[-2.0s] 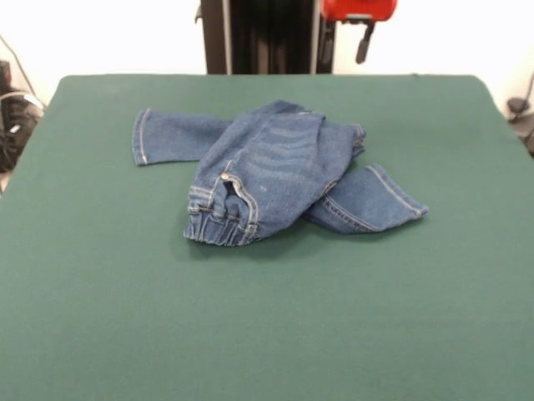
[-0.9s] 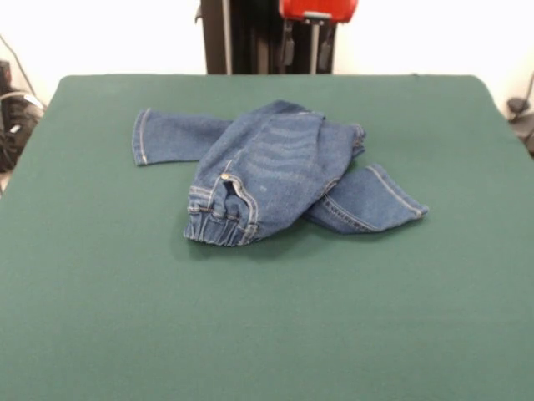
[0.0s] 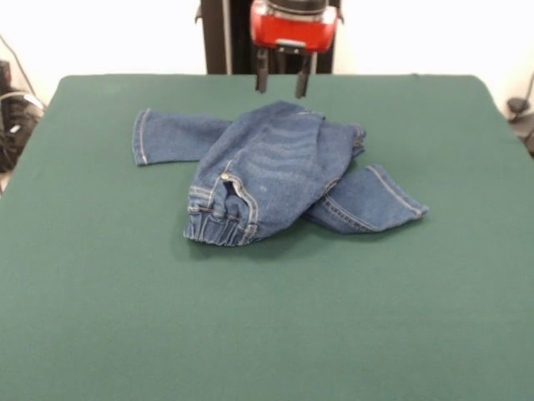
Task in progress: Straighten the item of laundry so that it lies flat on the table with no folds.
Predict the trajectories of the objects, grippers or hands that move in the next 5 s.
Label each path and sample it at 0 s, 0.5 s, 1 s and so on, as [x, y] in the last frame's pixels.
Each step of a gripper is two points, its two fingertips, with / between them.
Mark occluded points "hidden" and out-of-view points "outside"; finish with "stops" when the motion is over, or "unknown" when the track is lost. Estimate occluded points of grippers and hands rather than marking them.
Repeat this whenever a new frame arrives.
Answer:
gripper: [294, 98]/[265, 94] [250, 110]/[221, 105] [216, 123]/[187, 117] [204, 131]/[174, 126] [207, 140]/[176, 135] [204, 152]/[171, 147] [201, 155]/[167, 150] [218, 163]/[184, 159] [234, 168]/[200, 164] [233, 189]/[200, 186] [231, 210]/[200, 207]

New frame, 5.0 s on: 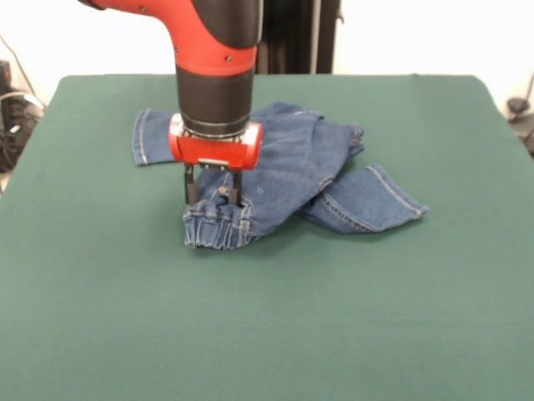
blue jeans: [276, 174] [275, 174] [275, 173] [283, 167] [294, 159] [291, 151] [279, 146] [259, 147] [243, 154] [221, 161] [204, 175]
gripper: [231, 211]/[200, 208] [211, 215]/[211, 215] [211, 212]/[211, 212] [228, 182]/[228, 182] [262, 153]/[262, 153] [265, 118]/[265, 118] [234, 101]/[234, 101] [194, 112]/[194, 112] [164, 120]/[164, 120] [124, 133]/[123, 133] [99, 162]/[99, 162]

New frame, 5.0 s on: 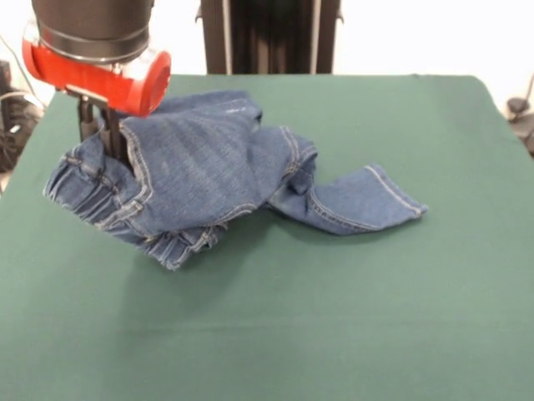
blue jeans: [204, 175] [188, 187] [163, 197] [142, 202] [129, 204] [137, 236] [147, 257] stops
gripper: [102, 159]/[101, 159] [78, 177]/[78, 177] [29, 175]/[28, 175] outside outside outside outside outside outside [42, 74]/outside [93, 76]/[36, 56]

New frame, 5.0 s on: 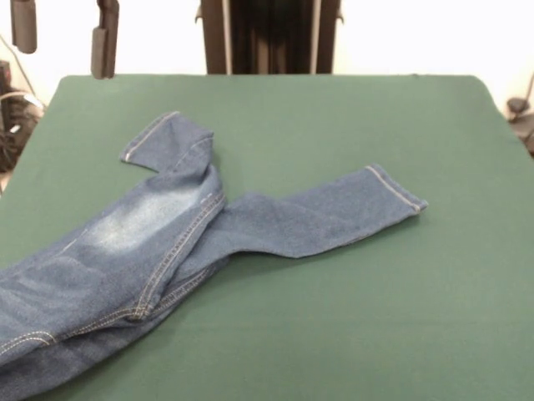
gripper: [93, 76]/[36, 56] [136, 78]/[82, 61] [186, 77]/[133, 65] [211, 73]/[161, 64] [274, 104]/[224, 96] [344, 124]/[294, 117] [342, 139]/[294, 132] [340, 151]/[293, 144] [356, 148]/[308, 142] [378, 150]/[328, 145] [420, 149]/[368, 145]

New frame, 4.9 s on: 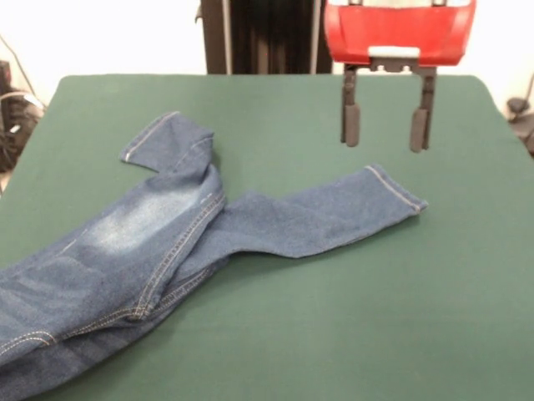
gripper: [409, 150]/[358, 145] [433, 154]/[382, 150] [416, 178]/[370, 172] [404, 194]/[361, 188] [390, 213]/[351, 206] [379, 222]/[344, 215] [370, 224]/[337, 217] [360, 234]/[329, 226] [347, 230]/[341, 229] [345, 230]/[345, 230] [346, 229]/[346, 229]

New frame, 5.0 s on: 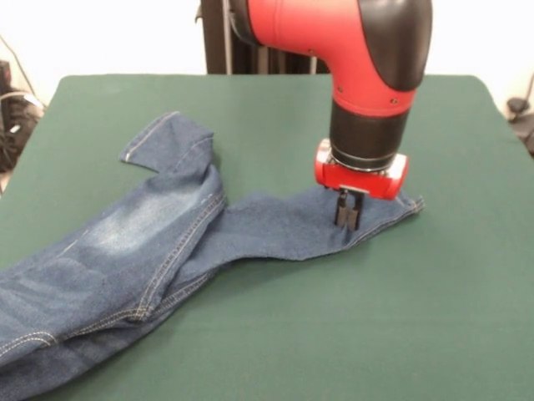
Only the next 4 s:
blue jeans: [149, 257] [163, 259] [181, 260] [203, 260] [217, 262] [219, 264] stops
gripper: [347, 229]/[347, 229] [376, 221]/[376, 221] [428, 211]/[428, 211] [477, 202]/[477, 202] [509, 205]/[509, 205] [504, 214]/[504, 214] [499, 217]/[499, 217] [498, 217]/[498, 217] [514, 223]/[482, 211]

